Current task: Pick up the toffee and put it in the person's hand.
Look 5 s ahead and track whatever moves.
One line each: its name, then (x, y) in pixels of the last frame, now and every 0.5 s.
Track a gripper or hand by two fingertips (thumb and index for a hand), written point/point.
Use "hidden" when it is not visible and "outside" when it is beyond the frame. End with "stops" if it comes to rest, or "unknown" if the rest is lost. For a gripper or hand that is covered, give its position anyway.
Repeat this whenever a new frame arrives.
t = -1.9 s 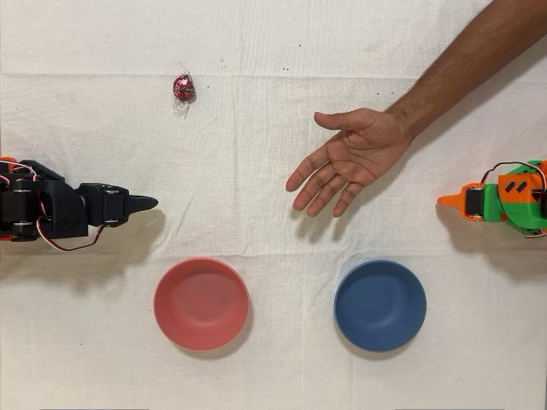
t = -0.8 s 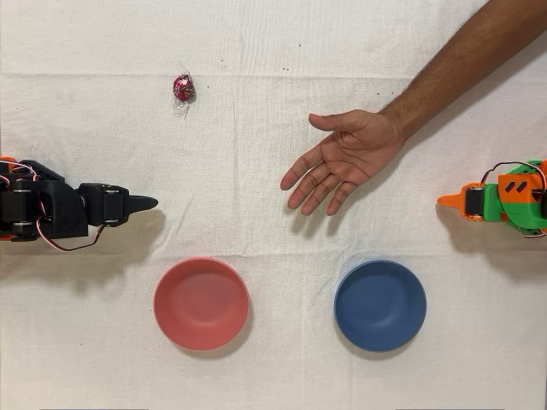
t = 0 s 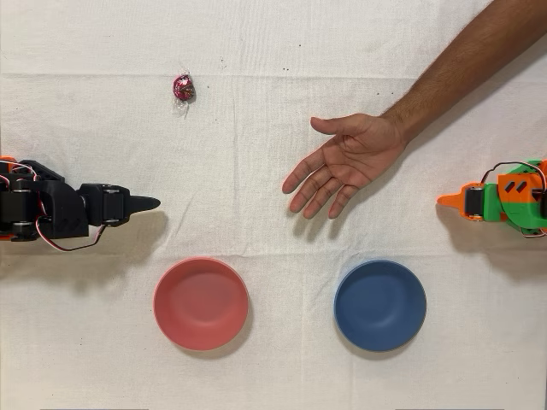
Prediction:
person's hand: (312, 120)/(285, 190) (312, 120)/(285, 191) (310, 119)/(283, 191) (310, 118)/(281, 190) (308, 117)/(278, 189) (308, 114)/(276, 184) (306, 113)/(274, 181) (305, 112)/(271, 180) (303, 111)/(269, 179) stops
gripper: (157, 203)/(157, 203) (156, 203)/(156, 203) (163, 188)/(163, 188) (160, 156)/(160, 156) (169, 131)/(169, 131) (167, 116)/(170, 115) (173, 107)/(188, 99) (169, 100)/(195, 86) (173, 99)/(199, 83) stops

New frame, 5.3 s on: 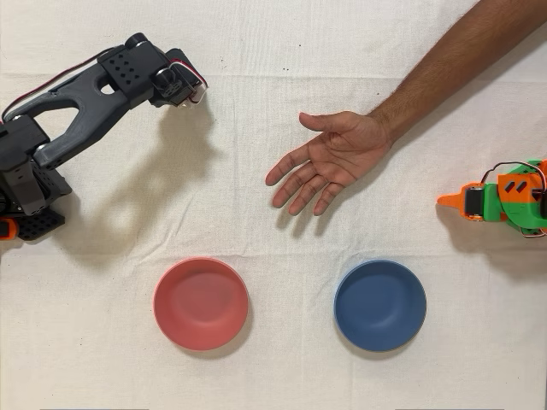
red wrapped toffee: (184, 88) (186, 86) (195, 89) (212, 102) (239, 126) (268, 148) (295, 158) (307, 153) (312, 152) (319, 158) (325, 162)
person's hand: (301, 115)/(267, 183) (298, 115)/(265, 182) (295, 114)/(262, 182) (292, 114)/(261, 183) (288, 111)/(257, 182) (284, 108)/(253, 180) (282, 108)/(251, 179) (280, 106)/(250, 179) (279, 104)/(249, 178) (281, 105)/(250, 178) (281, 111)/(256, 178)
gripper: (181, 97)/(196, 88) (185, 94)/(195, 87) (192, 96)/(203, 89) (211, 102)/(222, 95) (236, 128)/(247, 122) (267, 153)/(279, 148) (296, 160)/(307, 156) (312, 157)/(323, 152) (312, 157)/(326, 151) (310, 164)/(328, 156) (280, 206)/(282, 206)

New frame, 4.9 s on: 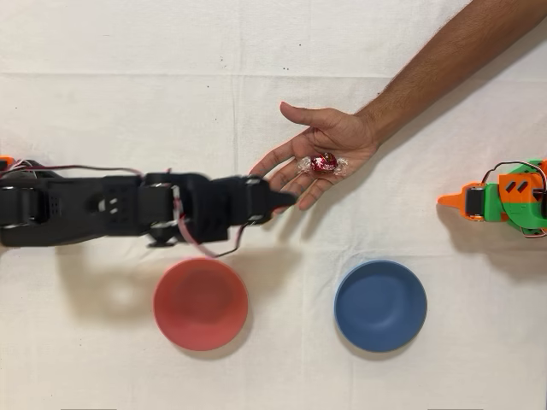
person's hand: (282, 105)/(251, 178) (279, 127)/(272, 179) outside outside outside outside outside outside outside outside outside
gripper: (291, 199)/(298, 199) (223, 233)/(223, 233) (179, 233)/(179, 233) (159, 229)/(159, 229) (156, 225)/(156, 225) (154, 221)/(154, 221) stops

